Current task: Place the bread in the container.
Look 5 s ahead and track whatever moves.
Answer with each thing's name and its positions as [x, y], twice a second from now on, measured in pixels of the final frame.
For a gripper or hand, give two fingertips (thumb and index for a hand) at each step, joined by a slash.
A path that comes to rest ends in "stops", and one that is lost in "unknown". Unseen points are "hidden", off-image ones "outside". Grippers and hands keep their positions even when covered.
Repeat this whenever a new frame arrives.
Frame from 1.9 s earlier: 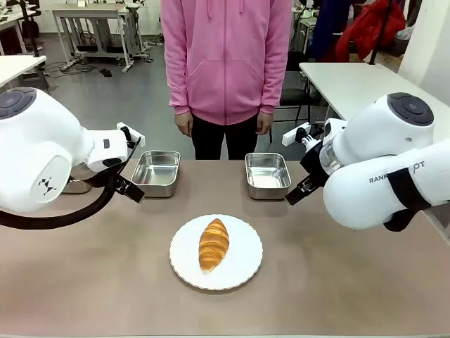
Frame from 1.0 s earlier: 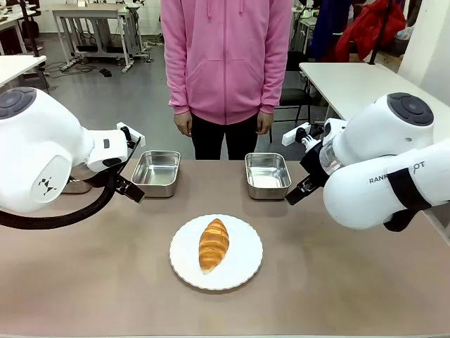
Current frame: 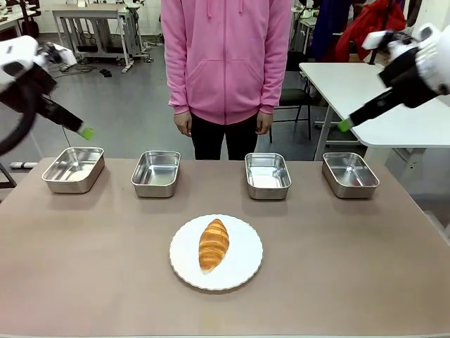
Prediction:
robot's left gripper: [88, 136]/[72, 126] [48, 136]/[43, 127] [50, 138]/[45, 127] [33, 137]/[28, 126] [23, 129]/[20, 117] [17, 121]/[13, 109] stops
robot's right gripper: [368, 117]/[347, 127] [403, 129]/[392, 141] [401, 129]/[389, 142] [406, 124]/[396, 135] [414, 110]/[404, 119] [416, 103]/[407, 112] stops

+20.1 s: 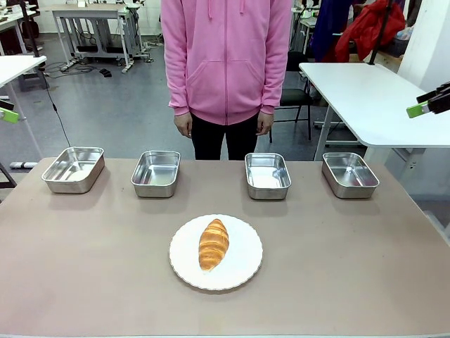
hand on the left: [191, 135]/[191, 138] [190, 135]/[190, 138] [190, 135]/[190, 138] [191, 134]/[191, 137] [193, 134]/[193, 137] [200, 133]/[201, 137] [207, 133]/[208, 137] [206, 132]/[208, 137] [194, 136]/[195, 140] [185, 138]/[187, 142] [183, 137]/[184, 141]
hand on the right: [259, 132]/[257, 135] [258, 132]/[257, 135] [258, 133]/[258, 137] [258, 134]/[260, 140] [258, 135]/[262, 144] [260, 138]/[264, 148] [262, 141]/[266, 152] [263, 141]/[266, 154] [261, 140]/[266, 154] stops
robot's right gripper: [418, 103]/[408, 113] [418, 103]/[408, 113] [418, 103]/[408, 113] [418, 103]/[408, 113] [418, 103]/[408, 113] [418, 103]/[408, 113] [418, 103]/[408, 113] [418, 103]/[408, 113] [413, 101]/[402, 110] [338, 84]/[318, 88] [271, 131]/[241, 132]

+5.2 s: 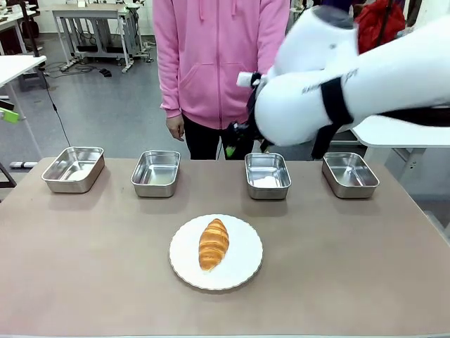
golden croissant: [214, 245] [214, 245] [214, 245] [214, 245] [214, 245] [214, 245] [213, 245] [213, 246] [213, 246] [221, 223] [238, 175]
robot's right gripper: [261, 151]/[229, 152] [237, 178]/[204, 176] [244, 173]/[210, 171] [240, 195]/[205, 191] [230, 223]/[195, 215] [227, 241]/[193, 231] [228, 252]/[194, 242] [223, 254]/[202, 248] [220, 252]/[204, 248] [222, 236]/[207, 232] [251, 171]/[236, 168]

